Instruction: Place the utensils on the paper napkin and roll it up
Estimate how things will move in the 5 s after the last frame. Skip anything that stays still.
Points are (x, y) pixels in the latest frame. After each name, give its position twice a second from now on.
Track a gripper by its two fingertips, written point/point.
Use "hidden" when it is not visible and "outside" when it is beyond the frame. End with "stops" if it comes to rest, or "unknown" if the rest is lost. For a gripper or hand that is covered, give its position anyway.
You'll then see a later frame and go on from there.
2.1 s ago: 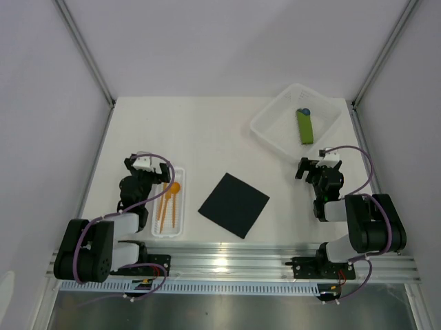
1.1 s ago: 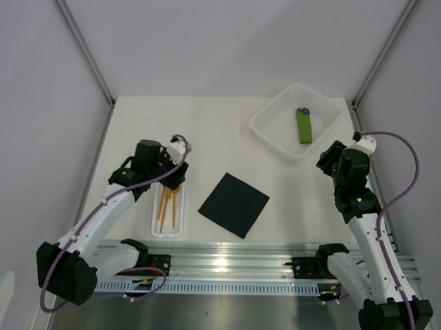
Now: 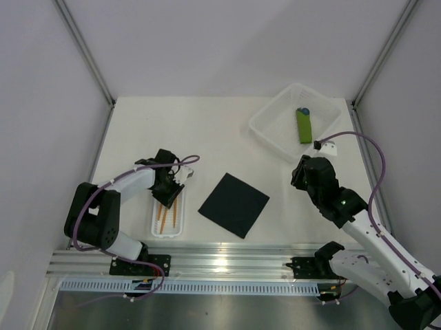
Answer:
orange plastic fork: (165, 210) (163, 207) (165, 197) (172, 176) (174, 171) (177, 167) (189, 174) (211, 185) (229, 196) stops
robot's left gripper: (166, 204)/(170, 207) (167, 203)/(168, 204) (169, 195)/(169, 195) (175, 171)/(175, 171) (180, 163)/(180, 163) (179, 161)/(179, 161) (168, 158)/(188, 164) (153, 170)/(175, 177) stops
robot's right gripper: (294, 172)/(299, 173) (287, 171)/(294, 172) (281, 170)/(288, 171) (249, 167)/(257, 167) (181, 177)/(190, 173) (175, 174)/(178, 173) (189, 175)/(189, 175) (229, 194)/(229, 194) (229, 202)/(229, 202) stops

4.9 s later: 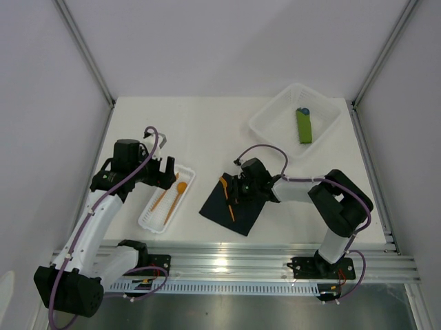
orange plastic fork: (228, 198) (229, 197) (227, 186) (219, 167) (209, 173) (205, 168) (204, 162) (200, 155) (201, 155) (206, 159) (229, 181)
robot's left gripper: (154, 171)/(175, 178) (155, 172)/(175, 179) (165, 172)/(181, 183) (195, 163)/(198, 184) (205, 160)/(204, 182) (210, 167)/(209, 179) (210, 167)/(210, 167) (205, 152)/(205, 152) (204, 152)/(204, 152) (195, 143)/(210, 156) (148, 156)/(171, 166)
robot's right gripper: (228, 202)/(228, 202) (229, 201)/(229, 201) (228, 191)/(228, 191) (219, 174)/(219, 174) (211, 179)/(211, 179) (206, 179)/(206, 179) (204, 176)/(205, 172) (200, 168)/(209, 162) (199, 158)/(206, 154) (204, 159)/(204, 159) (231, 188)/(231, 188)

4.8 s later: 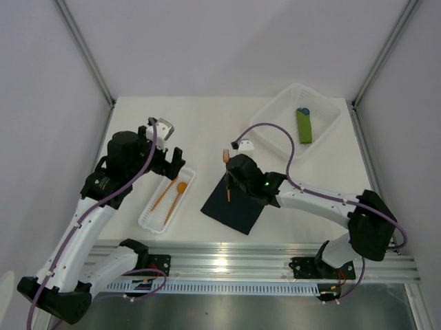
orange plastic fork: (227, 175) (234, 196) (230, 194) (231, 195) (231, 196) stops
robot's left gripper: (162, 147)/(184, 161) (142, 161)/(165, 170) stops
robot's right gripper: (227, 177)/(227, 177) (235, 195)/(235, 195) (230, 193)/(230, 193) (231, 196)/(231, 196) (232, 197)/(232, 197) (231, 197)/(231, 197) (234, 200)/(234, 200) (233, 200)/(234, 200) stops

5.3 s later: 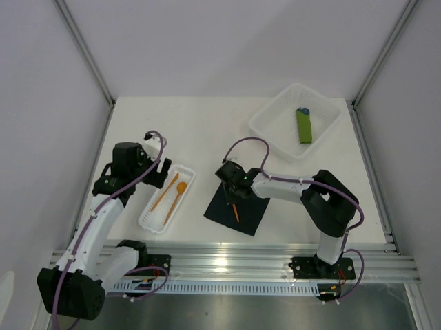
orange plastic knife: (165, 192) (164, 192) (163, 191) (167, 193) (170, 196) (172, 195) (175, 174) (185, 170) (190, 185) stops
robot's left gripper: (148, 165)/(167, 175) (159, 187)/(167, 195) (161, 193)/(167, 199) (164, 194)/(167, 197) (167, 198)/(170, 201) (169, 199)/(169, 199) (164, 184)/(164, 184) (184, 180)/(184, 180) (186, 193)/(186, 193) stops
robot's right gripper: (229, 201)/(234, 201) (226, 192)/(233, 190) (232, 190)/(238, 189) (233, 189)/(239, 187) (234, 187)/(240, 186) (234, 186)/(241, 185) (225, 183)/(232, 181) (209, 179)/(216, 168) (197, 193)/(198, 178) (189, 195)/(189, 185) (187, 192)/(187, 187)

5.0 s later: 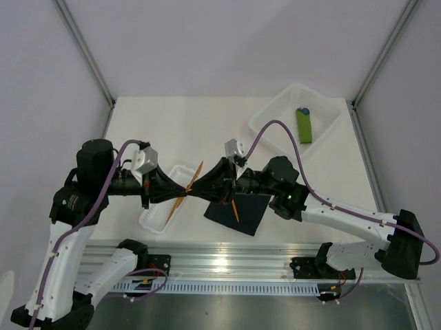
orange plastic knife: (190, 184) (193, 180) (218, 157) (234, 186) (237, 197) stops
robot's left gripper: (188, 191)/(188, 191) (187, 184)/(188, 197) (161, 165)/(180, 182) (149, 166)/(171, 178) stops
robot's right gripper: (187, 192)/(187, 188) (187, 188)/(187, 188) (219, 157)/(219, 157) (237, 190)/(237, 190) (237, 198)/(237, 198) stops

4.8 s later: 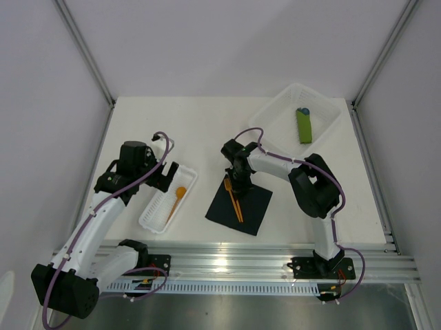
orange plastic spoon: (176, 205) (176, 205) (176, 205) (177, 207) (178, 206) (177, 206) (175, 205) (176, 201) (170, 186) (173, 167) (174, 166)
small white slotted tray: (168, 199) (168, 199) (168, 199) (172, 201) (172, 199) (172, 199) (174, 197) (181, 197) stops
robot's left gripper: (150, 167)/(171, 179) (151, 168)/(172, 180) (156, 186)/(172, 199) (161, 194)/(175, 207) (159, 176)/(174, 190) (169, 197)/(178, 207) (173, 201)/(180, 210) (174, 202)/(174, 202) (170, 187)/(170, 187) (171, 166)/(171, 166) (172, 169)/(172, 169)
robot's right gripper: (237, 199)/(237, 199) (236, 199)/(238, 199) (232, 186)/(236, 185) (240, 186)/(245, 185) (241, 186)/(245, 185) (241, 188)/(245, 187) (241, 188)/(245, 187) (241, 189)/(244, 188) (236, 187)/(240, 186) (189, 166)/(197, 162) (178, 163)/(183, 162)

